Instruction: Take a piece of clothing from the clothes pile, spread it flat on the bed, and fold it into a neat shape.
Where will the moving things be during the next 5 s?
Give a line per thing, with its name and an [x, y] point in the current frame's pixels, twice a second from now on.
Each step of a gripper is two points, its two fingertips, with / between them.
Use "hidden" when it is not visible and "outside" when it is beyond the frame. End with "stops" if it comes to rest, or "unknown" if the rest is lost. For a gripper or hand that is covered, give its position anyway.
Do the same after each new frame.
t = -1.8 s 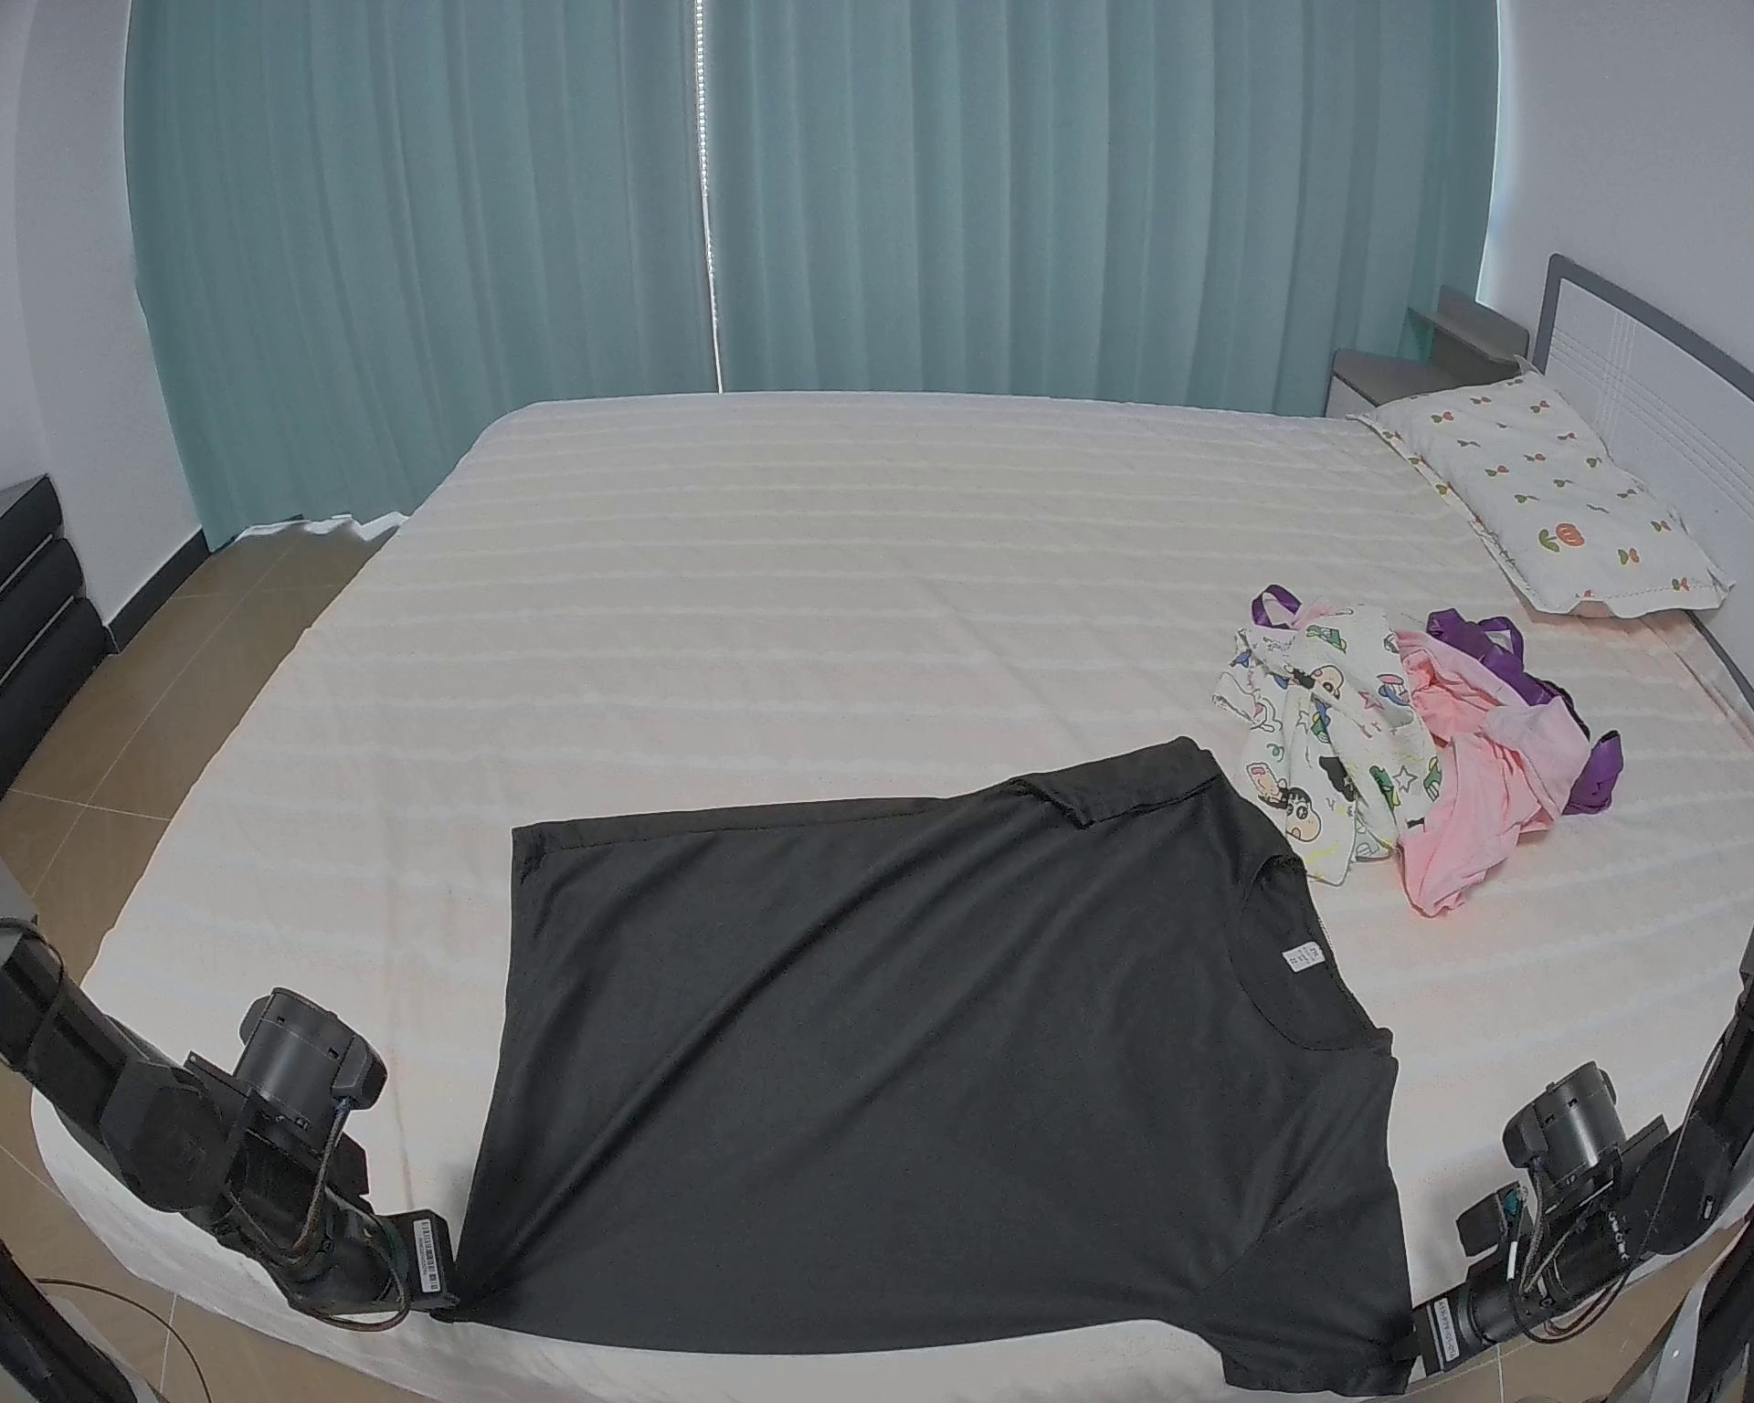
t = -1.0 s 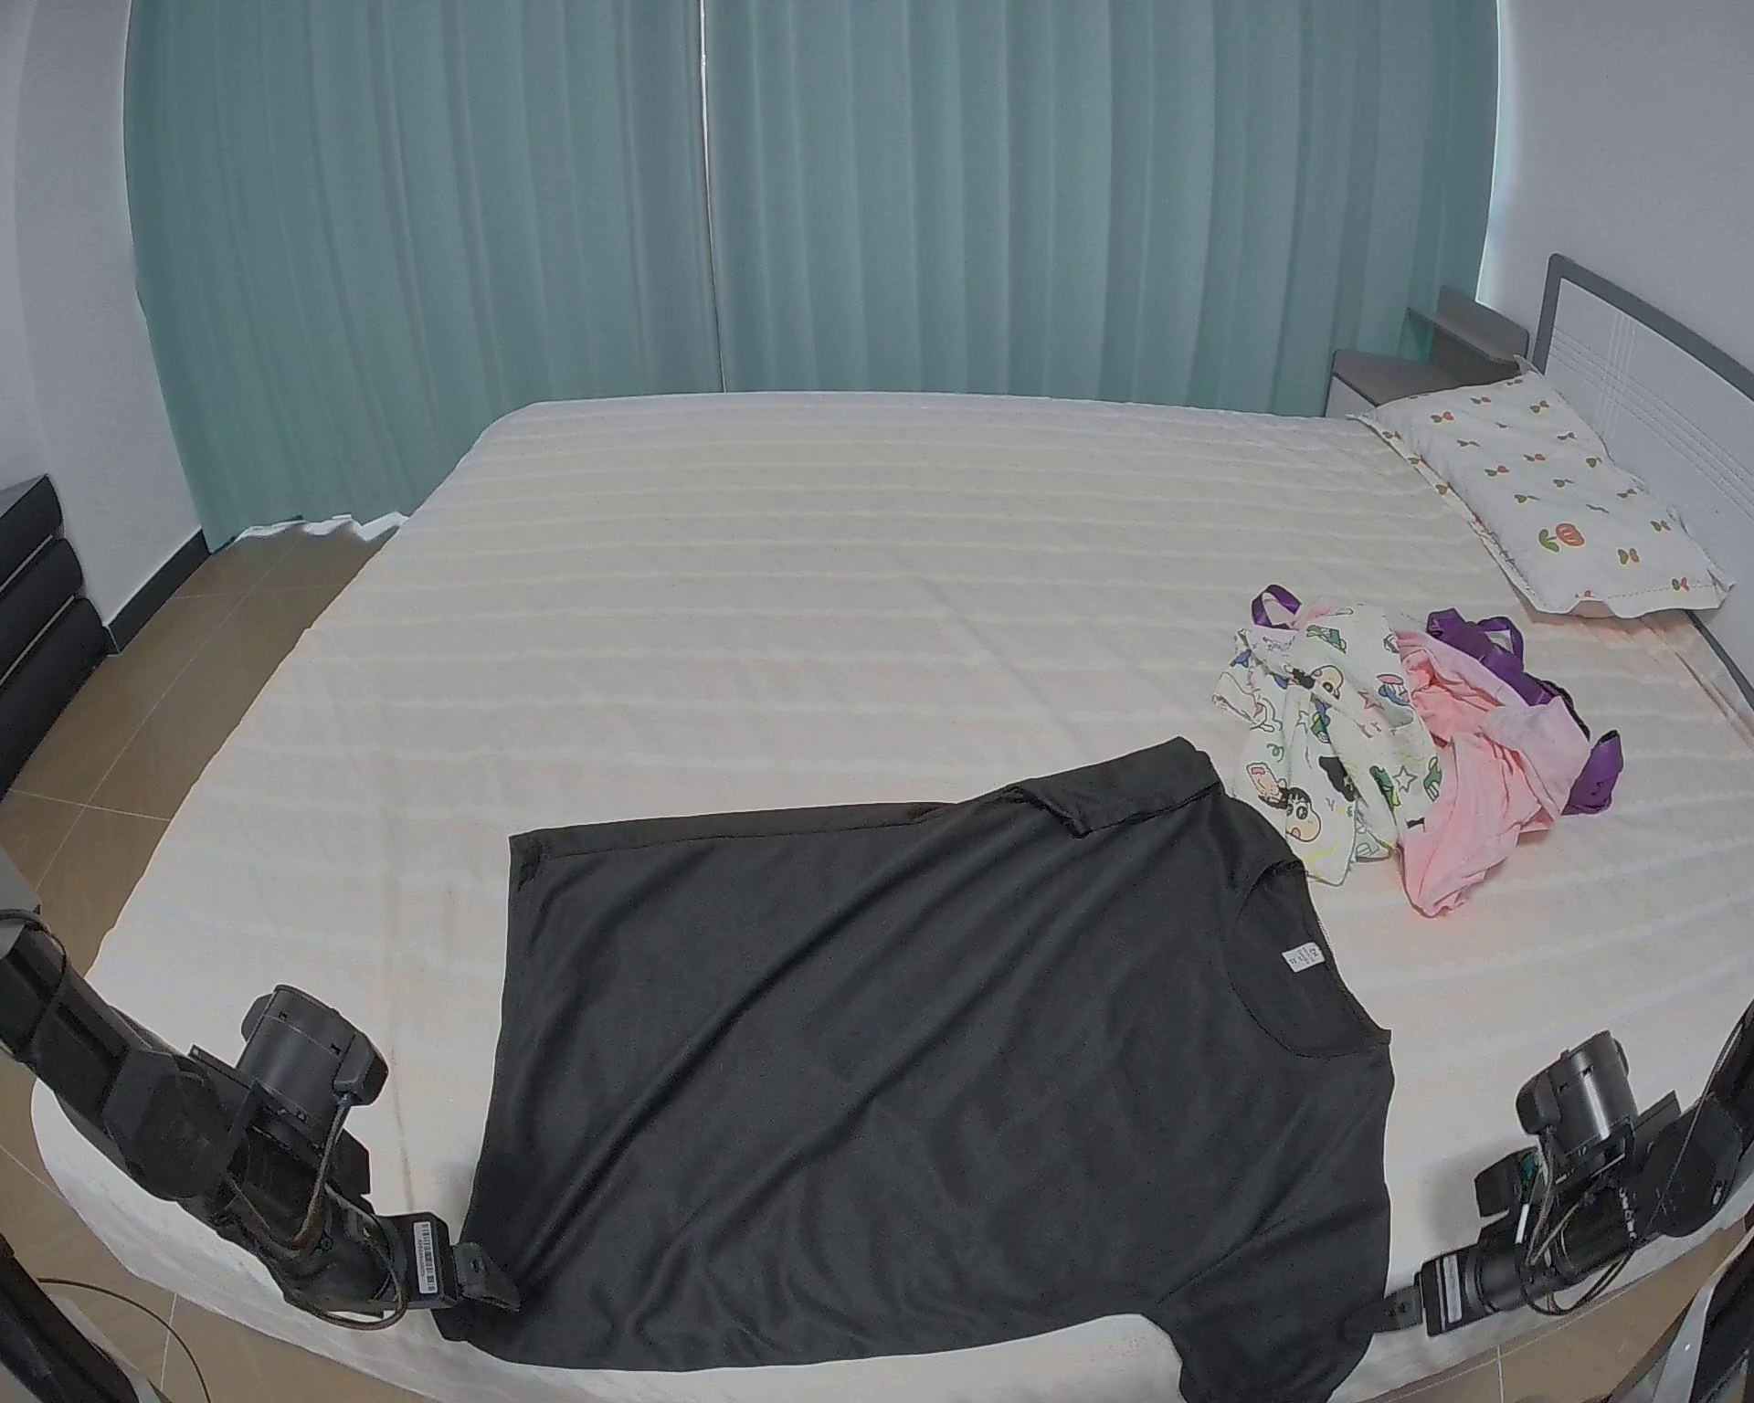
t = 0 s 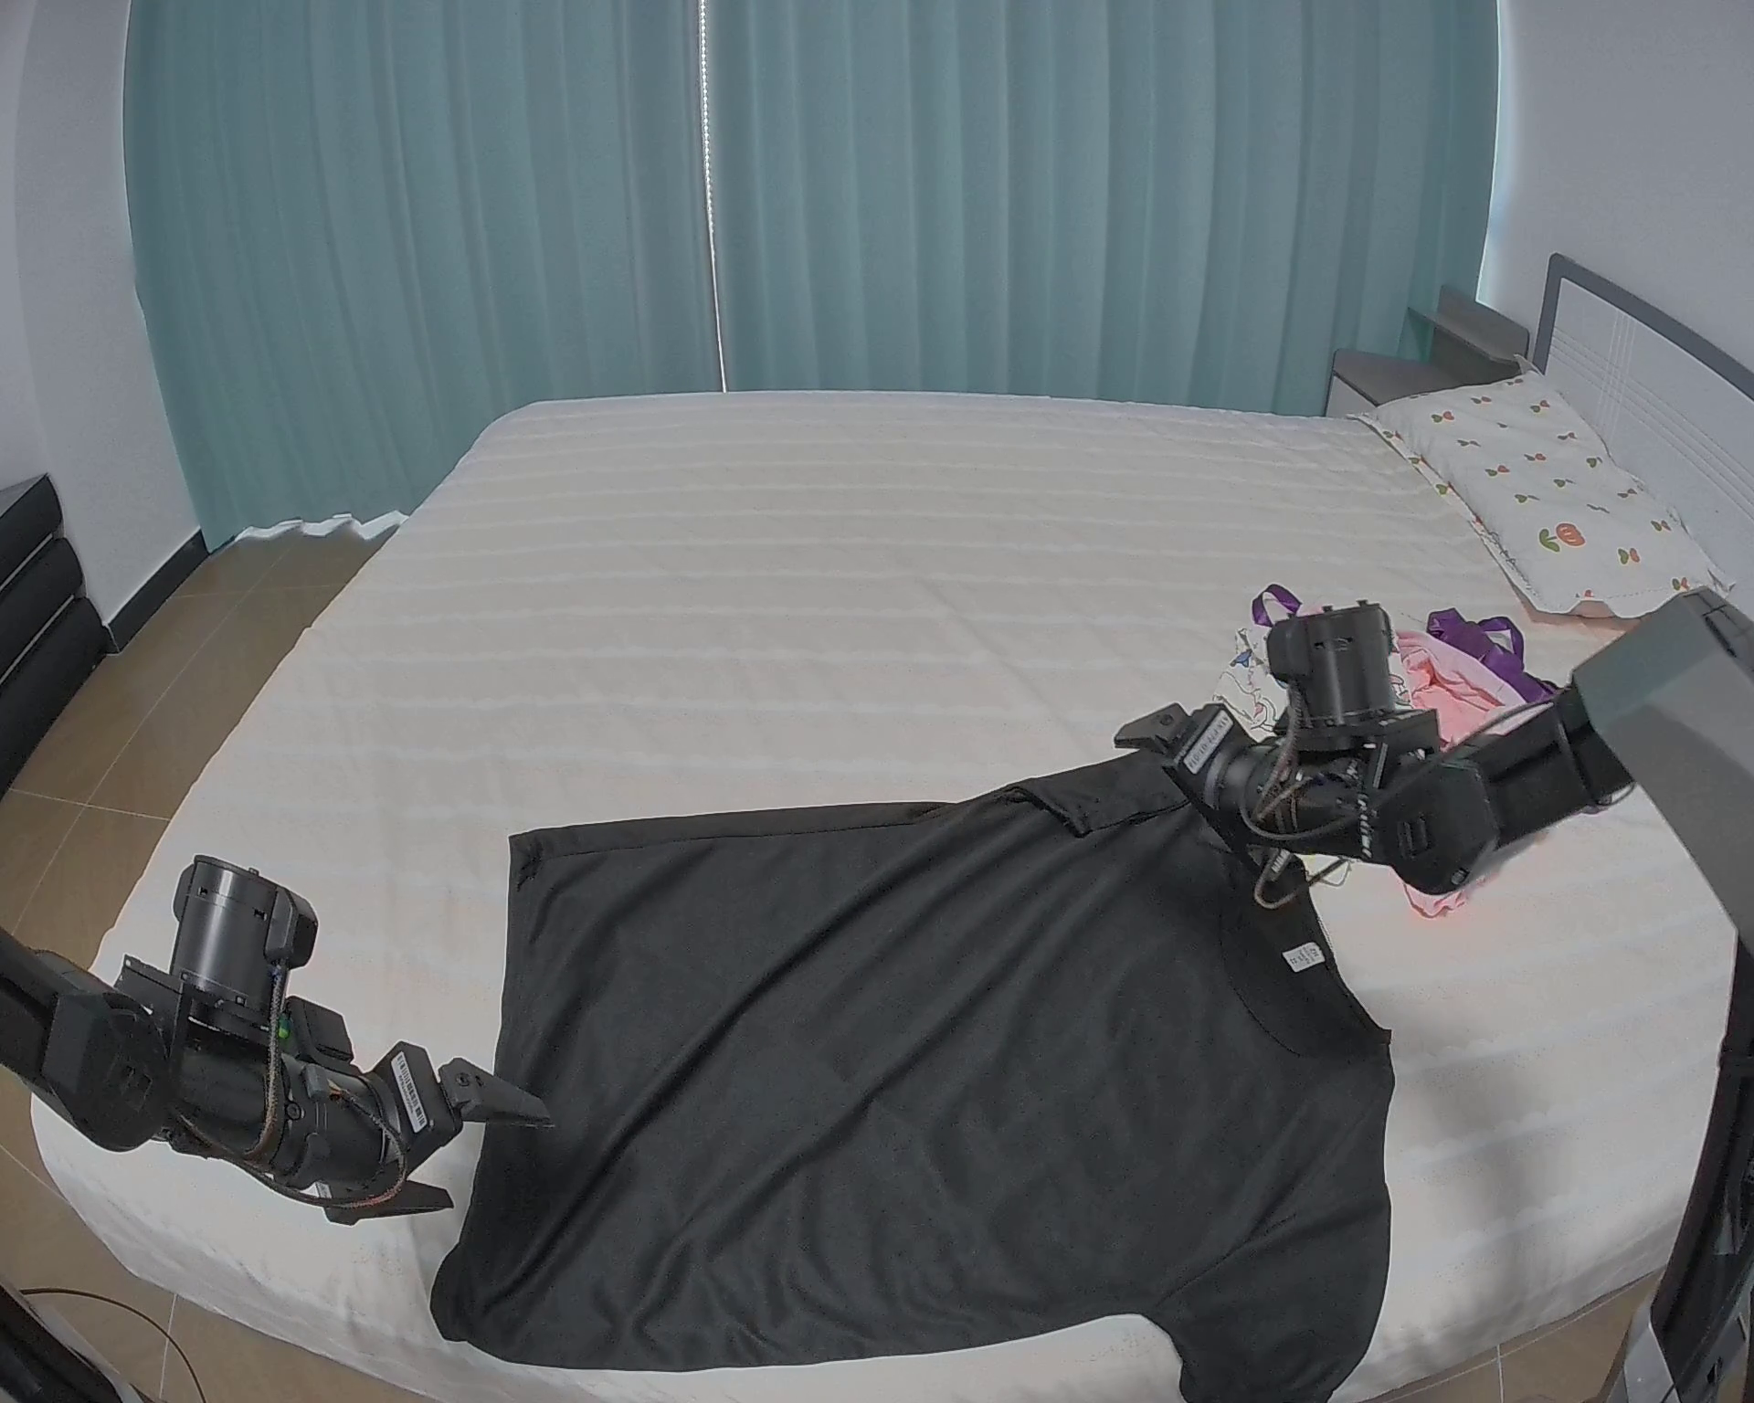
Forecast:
robot's left gripper: [451, 1198]/[547, 1119] [467, 1200]/[555, 1112] [468, 1201]/[556, 1113] [468, 1203]/[555, 1114] [467, 1205]/[555, 1116] [467, 1206]/[555, 1118] [467, 1207]/[556, 1119] [466, 1207]/[554, 1120] [461, 1209]/[550, 1123] [452, 1247]/[542, 1166] [414, 1327]/[509, 1267]
robot's right gripper: [1124, 730]/[1204, 824] [1088, 716]/[1163, 803] [1080, 733]/[1149, 817] [1085, 604]/[1137, 691] [1088, 642]/[1149, 723] [1051, 688]/[1122, 761] [1018, 664]/[1084, 735] [1053, 590]/[1116, 666] [1103, 666]/[1177, 744] [1197, 837]/[1280, 909] [1329, 1104]/[1415, 1154]

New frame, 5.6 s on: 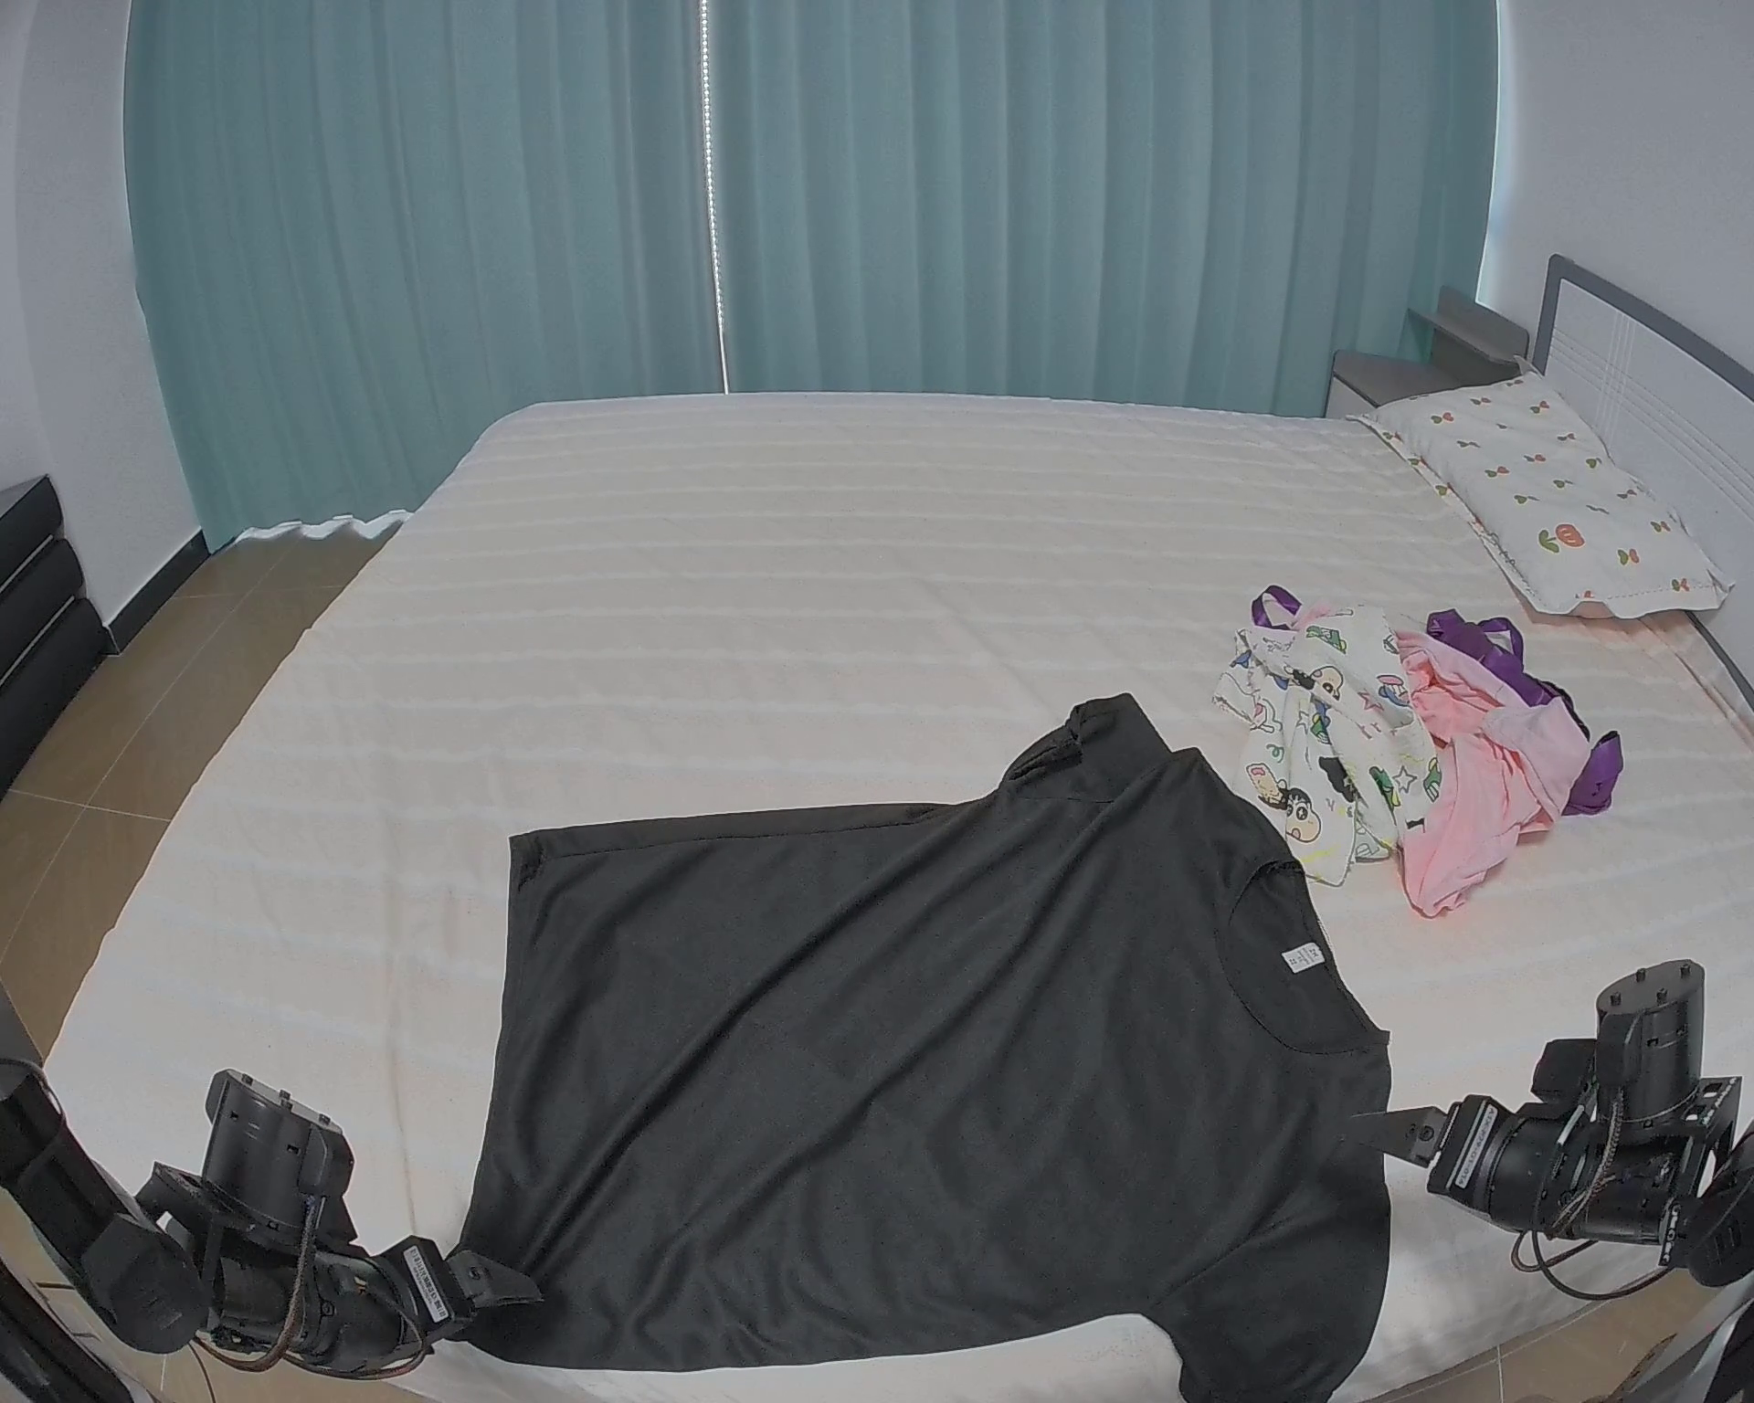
black T-shirt: [948, 1080] [948, 1080] [948, 1080] [948, 1080] [955, 1073] [959, 1066] [959, 1062] [953, 1046] stops
robot's left gripper: [432, 1346]/[536, 1294] [448, 1351]/[554, 1301] [463, 1344]/[570, 1291] [497, 1330]/[533, 1312] [505, 1226]/[510, 1222] [516, 1224]/[520, 1219] [499, 1214]/[502, 1209] stops
robot's right gripper: [1354, 1122]/[1436, 1168] [1348, 1129]/[1432, 1174] [1347, 1130]/[1431, 1175] [1345, 1136]/[1430, 1180] [1340, 1155]/[1428, 1195] [1333, 1132]/[1419, 1169] [1304, 1093]/[1380, 1122] [1339, 1024]/[1343, 1026] [1295, 953]/[1371, 998] [1302, 1130]/[1387, 1154] [1287, 1250]/[1380, 1246]

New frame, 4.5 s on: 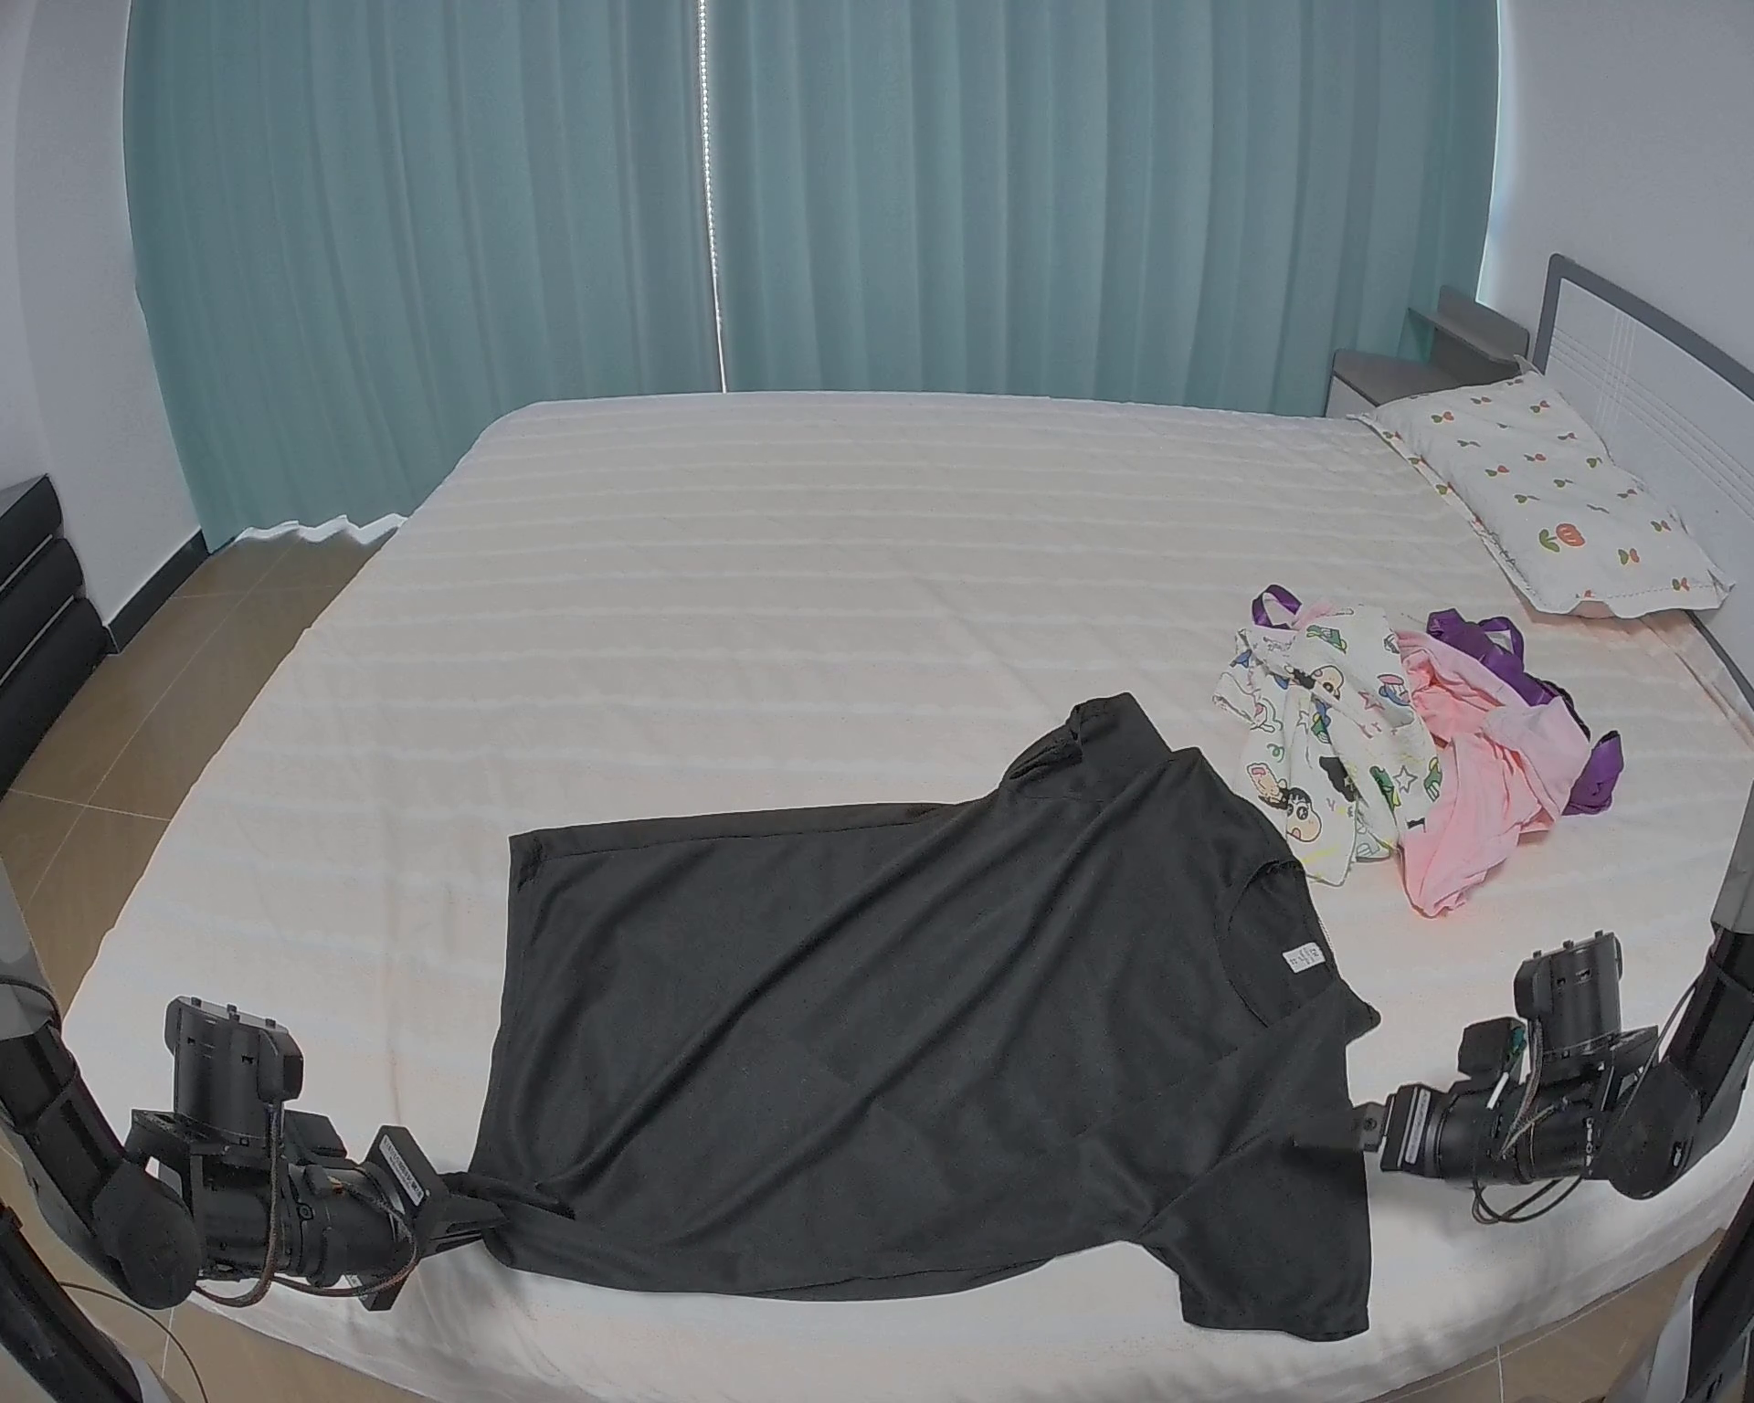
black T-shirt: [948, 1036] [948, 1036] [948, 1037] [954, 1045] [961, 1062] [959, 1080] [957, 1097] [965, 1078] [959, 1012] [946, 1008] [944, 1011]
robot's left gripper: [500, 1222]/[503, 1217] [500, 1223]/[504, 1218] [501, 1224]/[504, 1218] [499, 1229]/[502, 1224] [478, 1231]/[482, 1226] [467, 1279]/[472, 1275] [486, 1366]/[492, 1365] [484, 1262]/[490, 1259] [452, 1109]/[458, 1104] [455, 1179]/[461, 1174] [462, 1165]/[468, 1161]
robot's right gripper: [1302, 1130]/[1387, 1154] [1287, 1250]/[1380, 1246] [1297, 1266]/[1348, 1262] [1350, 1297]/[1355, 1297] [1418, 1339]/[1423, 1338] [1436, 1350]/[1441, 1349] [1442, 1337]/[1448, 1336] [1454, 1247]/[1459, 1247] [1432, 1067]/[1437, 1068] [1438, 1029]/[1442, 1031] [1437, 1045]/[1442, 1047]

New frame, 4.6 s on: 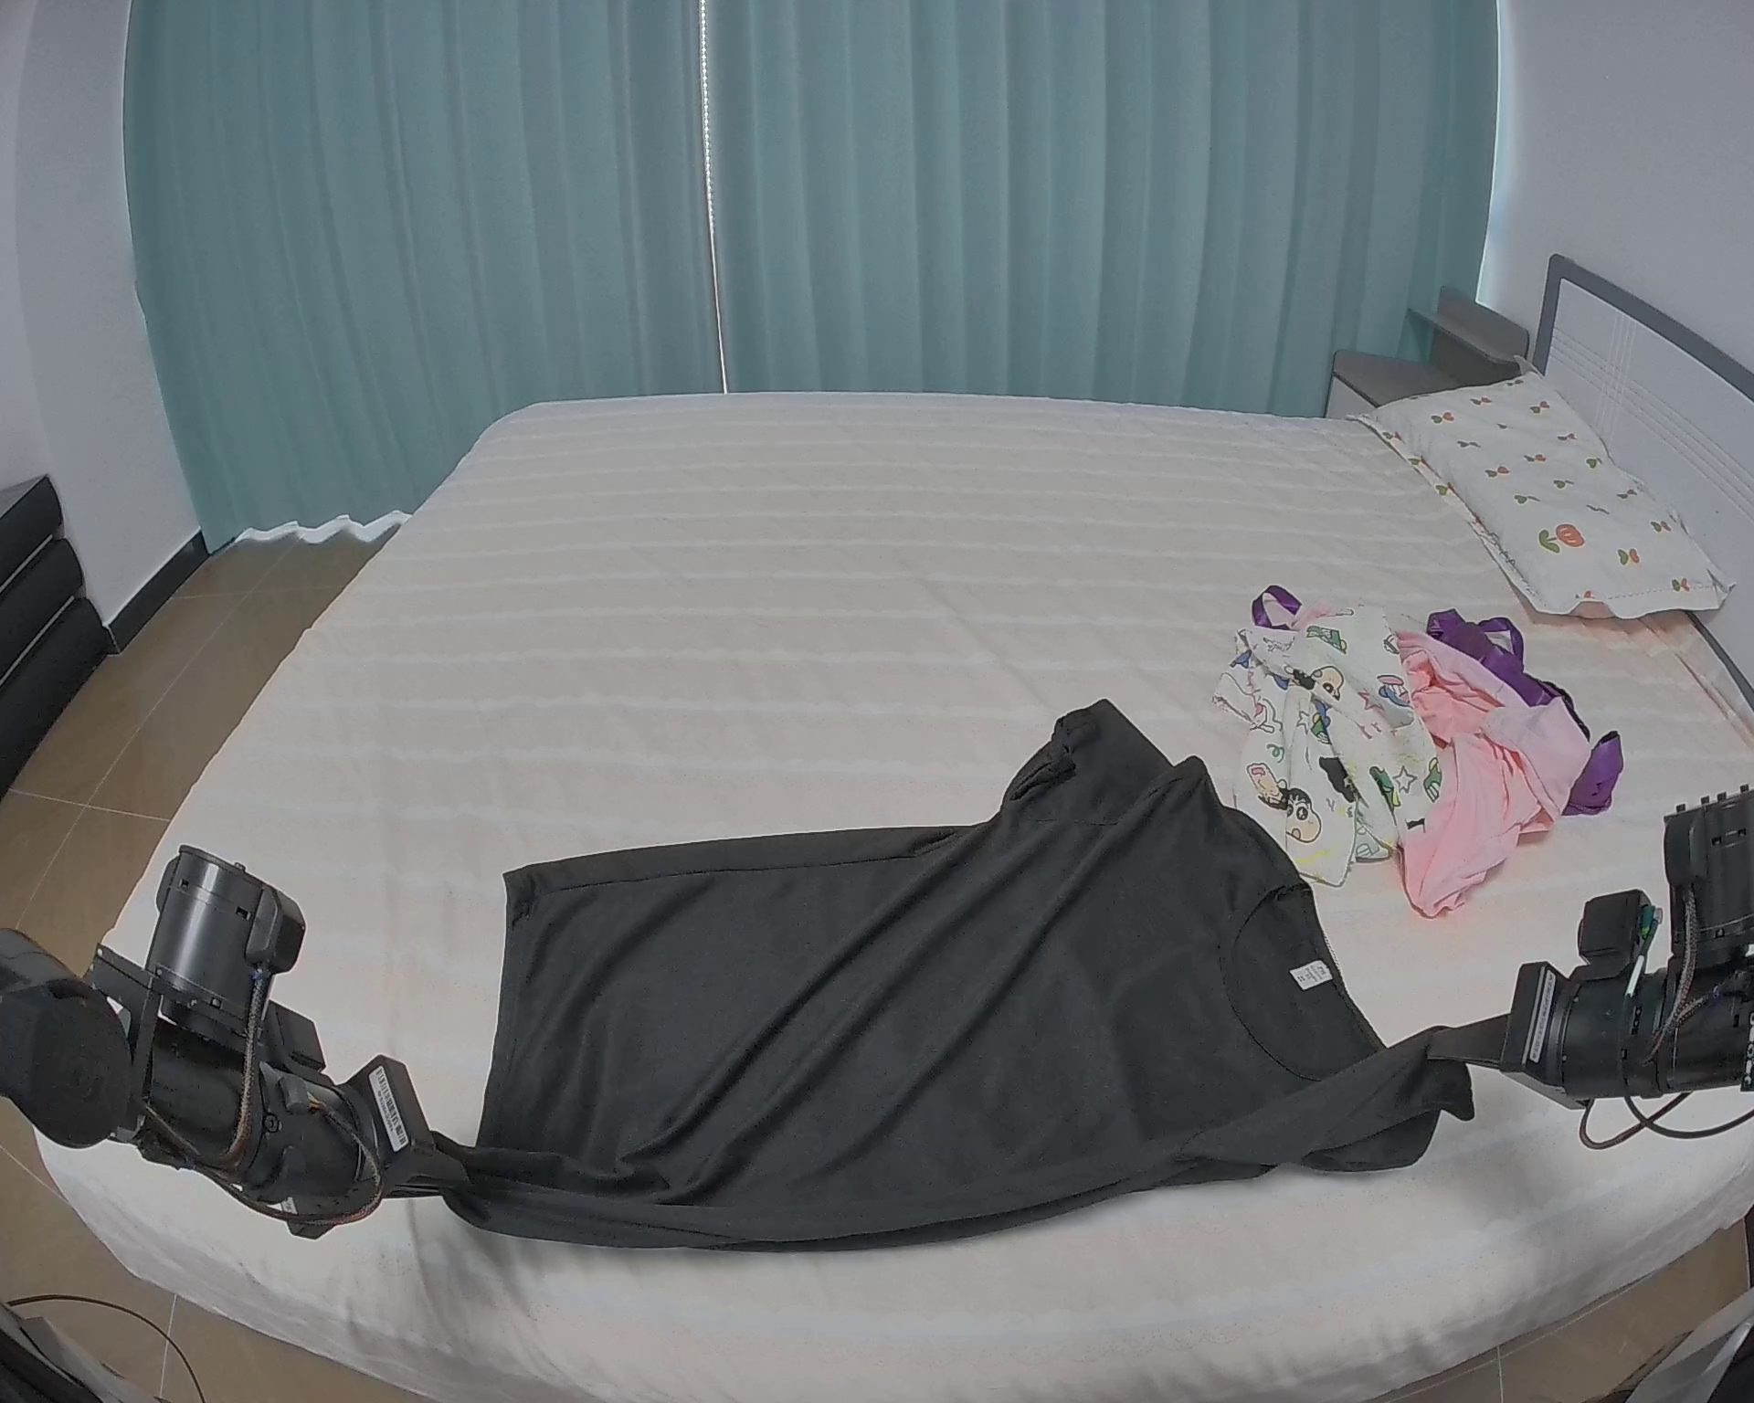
robot's left gripper: [459, 1182]/[465, 1178] [464, 1156]/[470, 1152] [488, 1092]/[494, 1088] [509, 1079]/[514, 1074] [528, 1085]/[547, 1066] [477, 1128]/[566, 1032] [475, 1198]/[564, 1100] [493, 1176]/[567, 1073] [477, 1132]/[538, 1023] [491, 1096]/[547, 980] [527, 1083]/[599, 977]
robot's right gripper: [1437, 1040]/[1441, 1042] [1435, 1039]/[1440, 1041] [1391, 989]/[1396, 991] [1367, 995]/[1372, 997] [1354, 1020]/[1358, 1023] [1346, 1024]/[1350, 1028] [1335, 1044]/[1392, 1105] [1331, 964]/[1406, 1040] [1312, 1010]/[1391, 1081] [1308, 1004]/[1388, 1073] [1307, 1019]/[1390, 1084]

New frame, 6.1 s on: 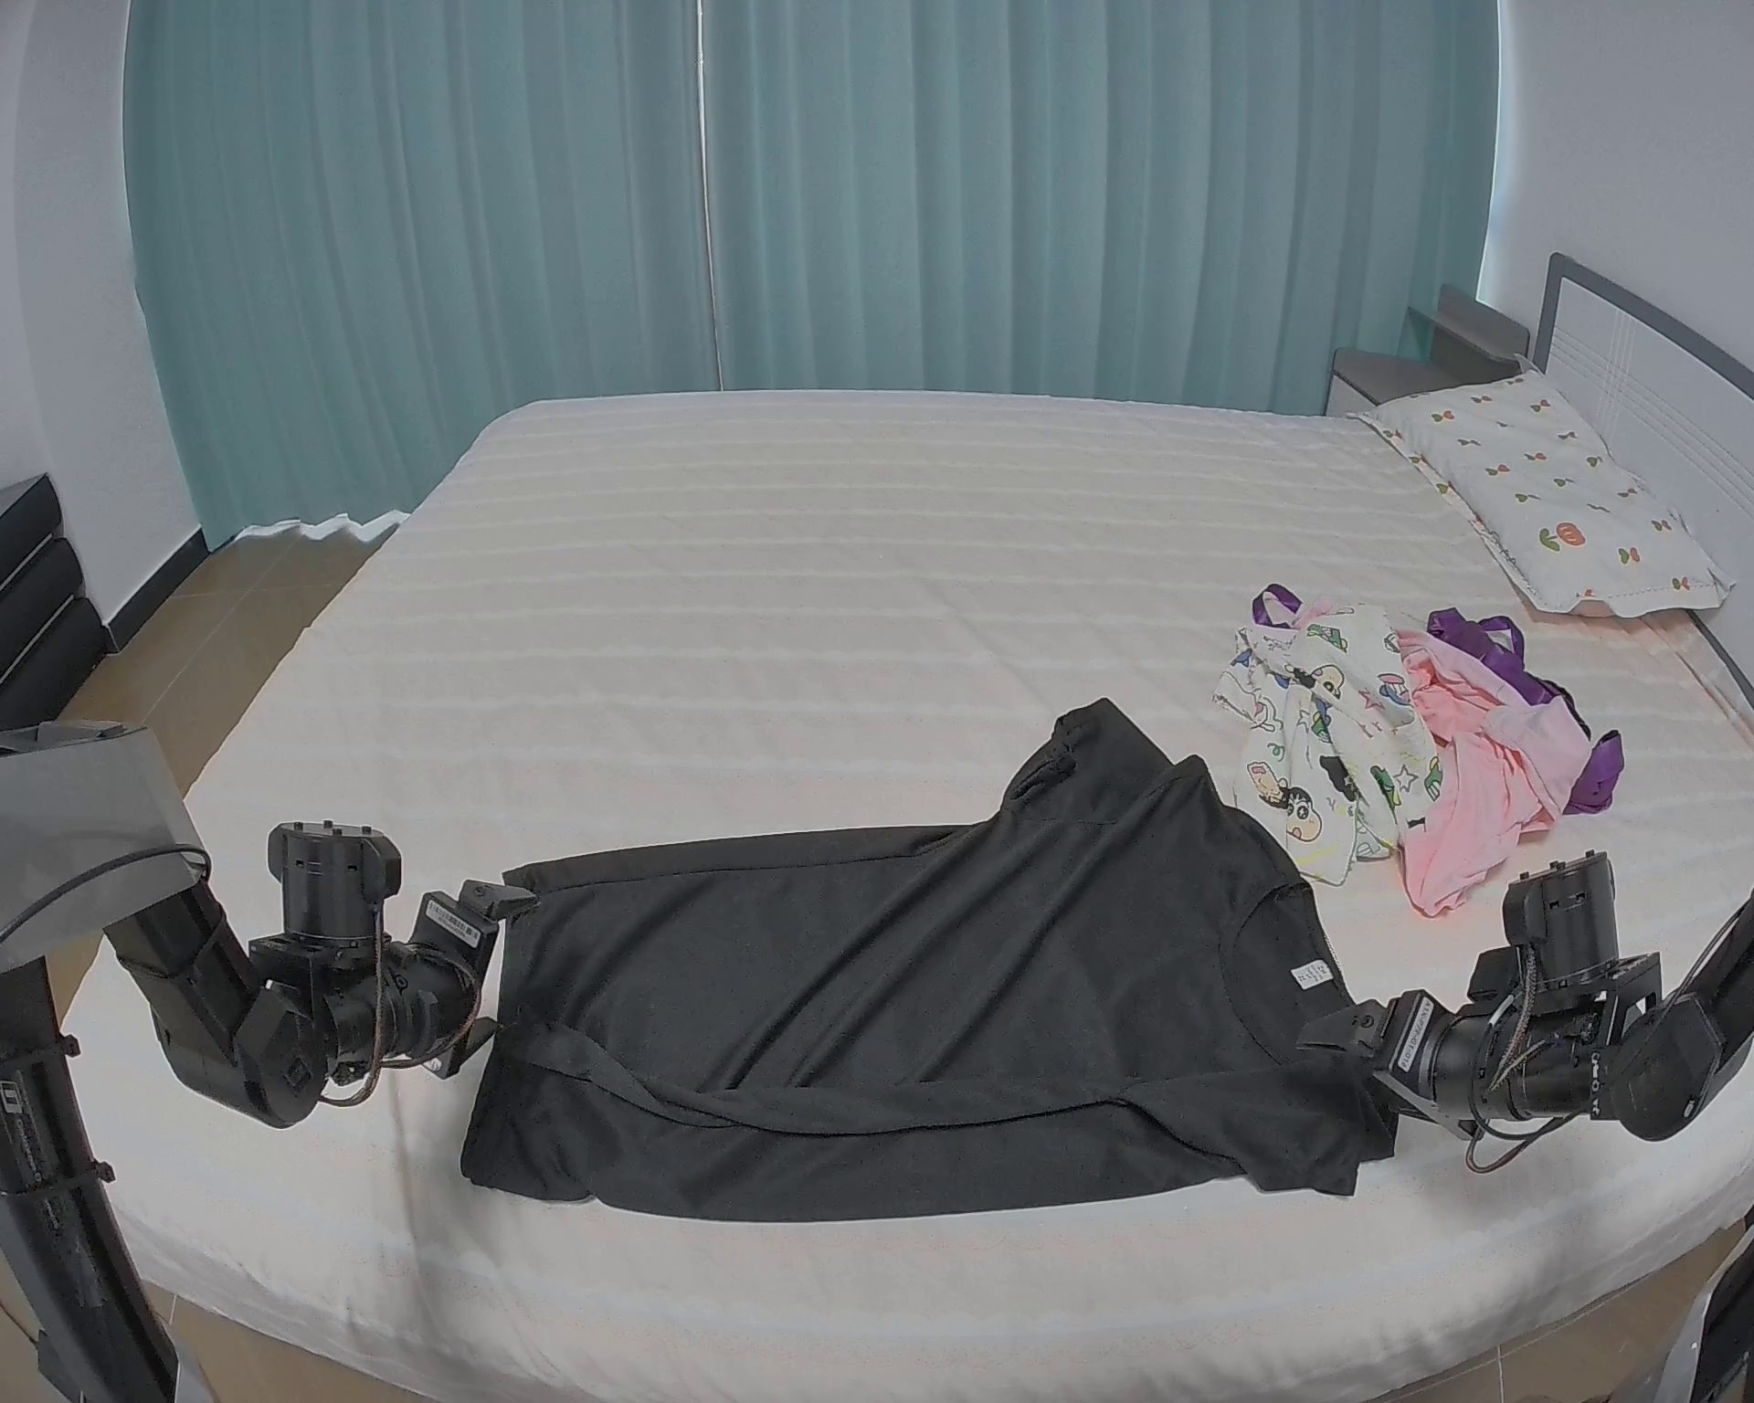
robot's left gripper: [493, 1020]/[530, 902] [488, 1026]/[539, 929] [508, 1048]/[564, 955] [517, 1033]/[521, 1028] [489, 1025]/[492, 1019] stops
robot's right gripper: [1308, 1032]/[1394, 1095] [1307, 1035]/[1393, 1097] [1305, 1043]/[1390, 1105] [1304, 1044]/[1390, 1105] [1305, 1030]/[1389, 1092] [1287, 977]/[1367, 1036] [1285, 1014]/[1363, 1071] [1282, 1002]/[1361, 1044] [1271, 1028]/[1353, 1046] [1264, 1072]/[1347, 1087] [1318, 1065]/[1324, 1066]

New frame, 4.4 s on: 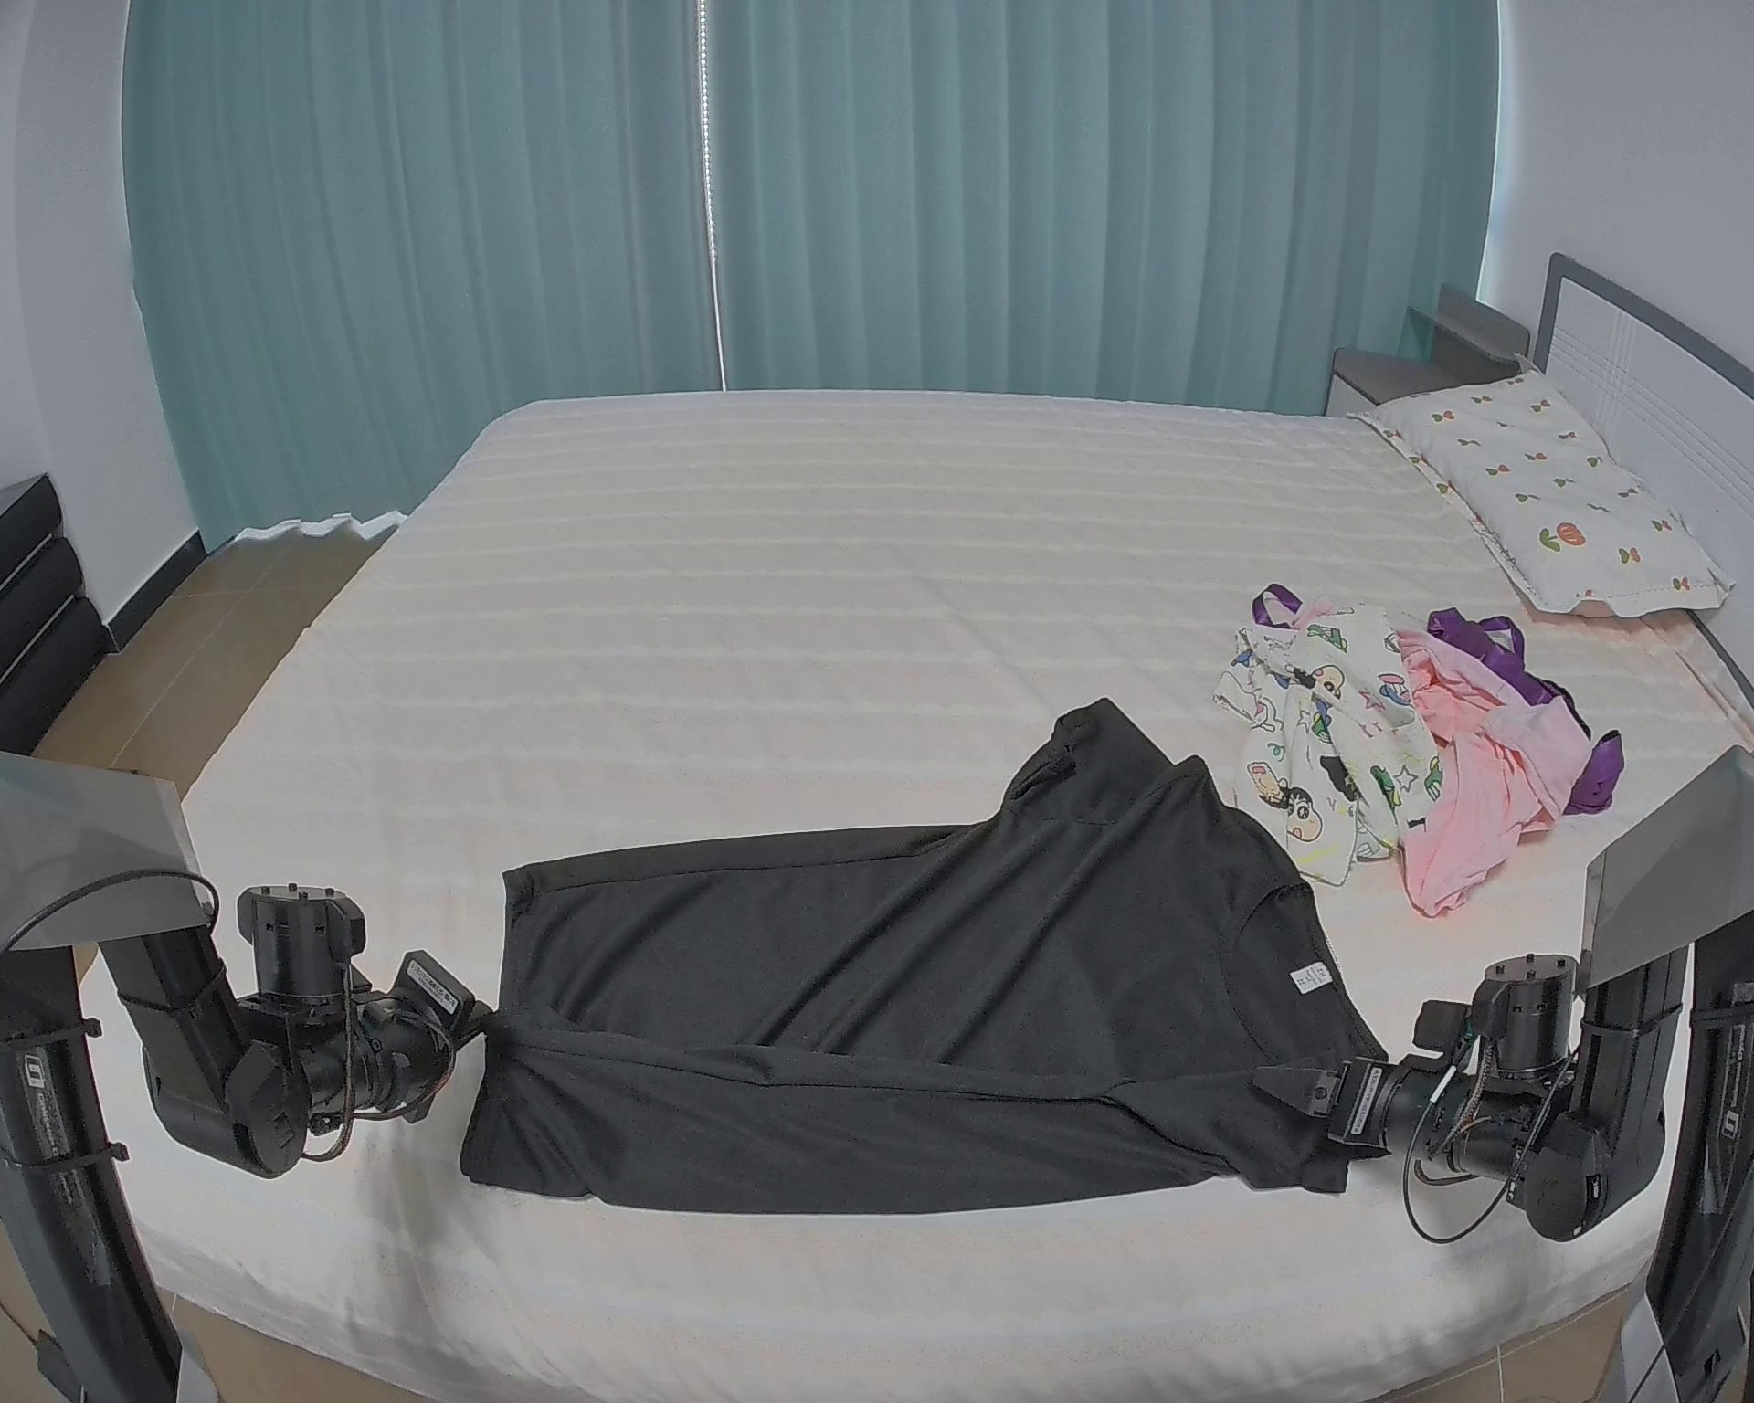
robot's left gripper: [487, 1016]/[490, 1010] [487, 1016]/[490, 1010] [487, 1016]/[490, 1011] [487, 1019]/[490, 1013] [488, 1017]/[490, 1012] [488, 1018]/[490, 1012] [487, 1018]/[490, 1013] [485, 1019]/[487, 1013] [472, 1016]/[475, 1011] [461, 1014]/[465, 1009] [417, 1025]/[422, 1020]
robot's right gripper: [1264, 1071]/[1347, 1086] [1315, 1069]/[1321, 1071] [1331, 1038]/[1336, 1040] [1348, 987]/[1352, 991] [1320, 969]/[1380, 1017] [1283, 957]/[1344, 999] [1309, 993]/[1323, 1001] [1336, 971]/[1339, 973] [1348, 947]/[1352, 950] [1361, 948]/[1365, 951] [1412, 948]/[1415, 950]

